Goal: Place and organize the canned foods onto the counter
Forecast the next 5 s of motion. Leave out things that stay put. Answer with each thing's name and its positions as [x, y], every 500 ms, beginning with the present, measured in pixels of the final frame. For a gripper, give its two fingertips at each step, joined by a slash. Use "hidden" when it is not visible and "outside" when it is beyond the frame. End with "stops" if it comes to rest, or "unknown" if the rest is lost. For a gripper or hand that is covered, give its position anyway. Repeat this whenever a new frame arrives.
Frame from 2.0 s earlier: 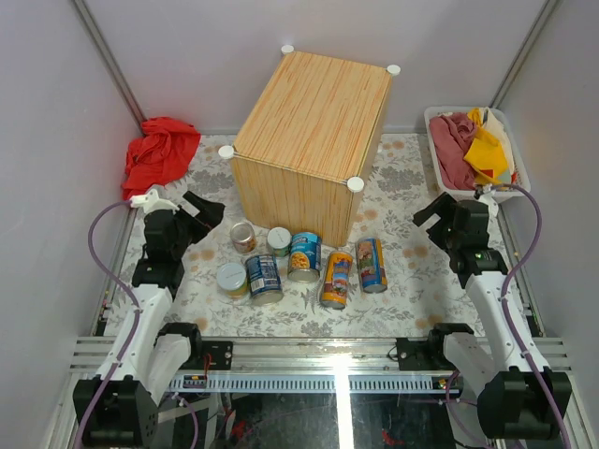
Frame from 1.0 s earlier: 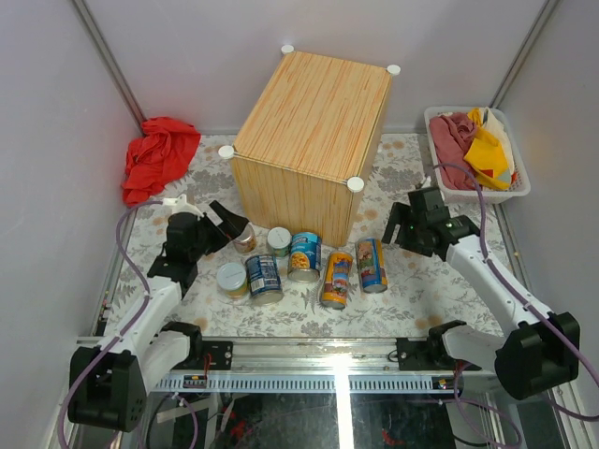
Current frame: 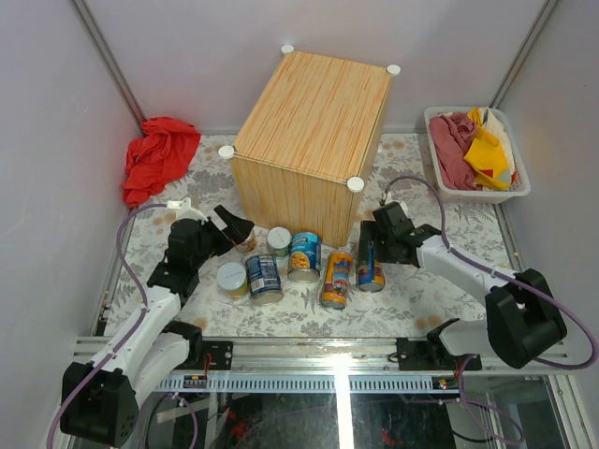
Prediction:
tall blue and yellow can: [371, 264] [371, 263] [378, 269] [392, 252] [402, 208] [404, 148] [382, 102] [366, 59] [377, 54] [359, 58] [353, 55]
robot's right gripper: [361, 256]/[390, 258] [360, 257]/[382, 260] [366, 263]/[388, 266] [380, 250]/[404, 253] [395, 209]/[422, 213] [396, 129]/[428, 130] [358, 65]/[389, 60] [356, 50]/[383, 46] [370, 44]/[397, 43] [350, 50]/[376, 47] [344, 49]/[370, 46]

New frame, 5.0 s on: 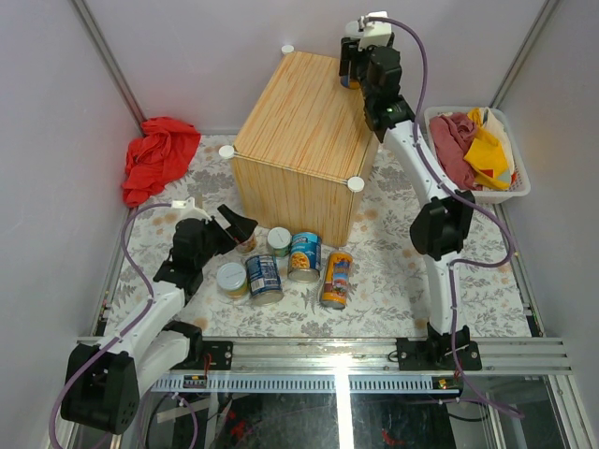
tall blue and yellow can: [353, 55] [334, 56] [327, 56] [328, 56] [328, 56] [328, 56] [325, 55] [319, 54] [314, 54] [309, 53] [300, 52]
robot's right gripper: [342, 49]/[368, 46] [318, 51]/[344, 46] [309, 51]/[341, 45] [315, 34]/[351, 28] [348, 44]/[353, 44] [346, 49]/[349, 49] [341, 52]/[343, 53] [331, 59]/[333, 60] [326, 69]/[331, 71] [323, 65]/[329, 66] [308, 78]/[315, 79]

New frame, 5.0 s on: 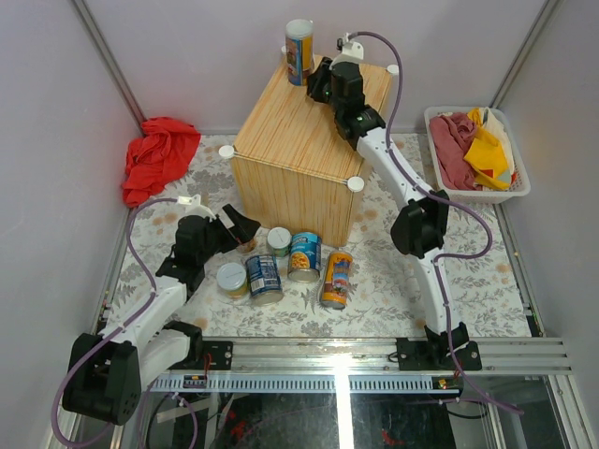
tall orange can: [336, 280] [336, 280] [336, 280] [336, 280] [336, 280] [336, 280] [336, 280] [336, 280] [335, 279] [338, 282] [316, 272]
robot's left gripper: [238, 233]/[260, 223] [237, 234]/[259, 224] [235, 233]/[257, 224] [235, 232]/[257, 222] [234, 233]/[254, 220] [233, 240]/[252, 225] [232, 246]/[251, 231] [233, 249]/[253, 235] stops
robot's right gripper: [307, 78]/[314, 80] [296, 83]/[304, 84] [294, 76]/[302, 78] [292, 81]/[306, 82] [311, 107]/[341, 106] [353, 226]/[382, 228] [341, 264]/[370, 267] [330, 265]/[357, 272] [325, 265]/[346, 272] [334, 273]/[356, 279] [323, 287]/[347, 280]

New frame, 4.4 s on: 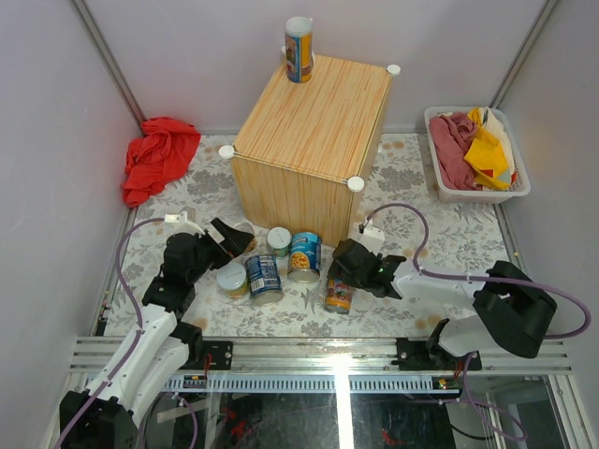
tall orange can: [342, 283] [319, 274] [296, 264] [301, 192] [319, 112] [333, 66] [347, 59] [355, 58] stops
robot's left gripper: [234, 248]/[254, 236] [234, 249]/[254, 236] [232, 250]/[253, 236] [232, 249]/[252, 235] [231, 248]/[252, 234] [233, 245]/[255, 231] [237, 245]/[258, 232] [237, 244]/[259, 232] [239, 244]/[260, 232] [238, 241]/[259, 229] [235, 236]/[255, 224]
robot's right gripper: [331, 270]/[353, 277] [327, 285]/[352, 281] [275, 260]/[302, 242] [270, 150]/[301, 135] [310, 76]/[340, 69] [314, 52]/[341, 47] [338, 39]/[365, 36] [343, 46]/[370, 43] [345, 48]/[375, 47] [342, 50]/[377, 49] [348, 38]/[387, 36]

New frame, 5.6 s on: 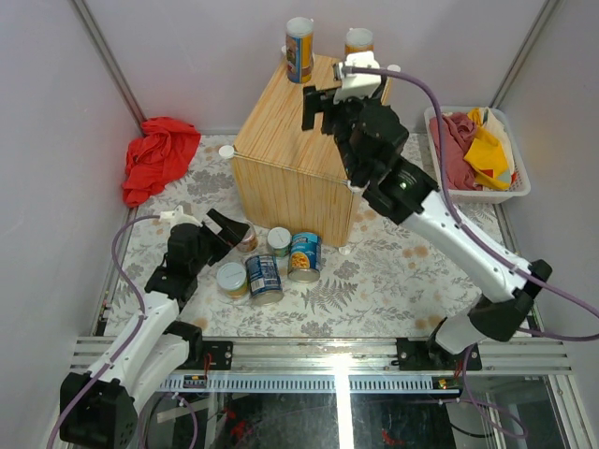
light blue soup can: [304, 256] [304, 256] [304, 256] [304, 256] [305, 257] [313, 270] [320, 295] stops
robot's right gripper: [308, 90]/[351, 84] [307, 209]/[341, 202] [302, 250]/[333, 247] [294, 258]/[324, 257] [292, 258]/[319, 258] [297, 275]/[326, 273] [307, 302]/[336, 293] [303, 299]/[333, 286] [304, 292]/[335, 278] [303, 288]/[332, 275] [302, 291]/[330, 279]

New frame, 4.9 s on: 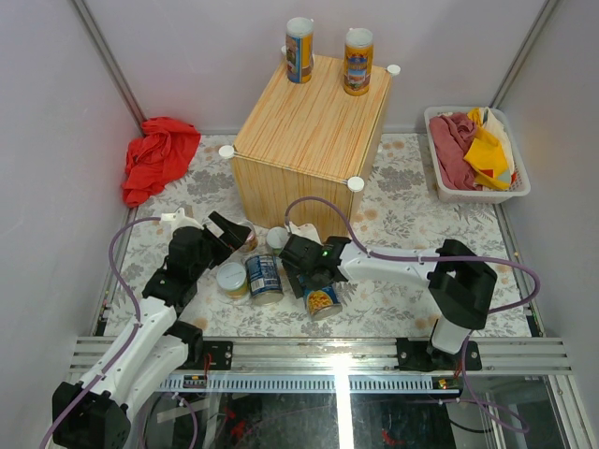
light blue soup can: [318, 295] [316, 295] [313, 300] [309, 291] [305, 282] [284, 245] [277, 196] [288, 146] [298, 96] [291, 87] [287, 83]
robot's right gripper: [302, 291]/[330, 278] [301, 291]/[328, 279] [297, 299]/[324, 284] [297, 293]/[324, 275] [295, 289]/[321, 269] [266, 255]/[295, 232] [231, 190]/[266, 162] [267, 116]/[302, 101] [286, 89]/[319, 80] [276, 83]/[308, 75] [275, 78]/[306, 70]

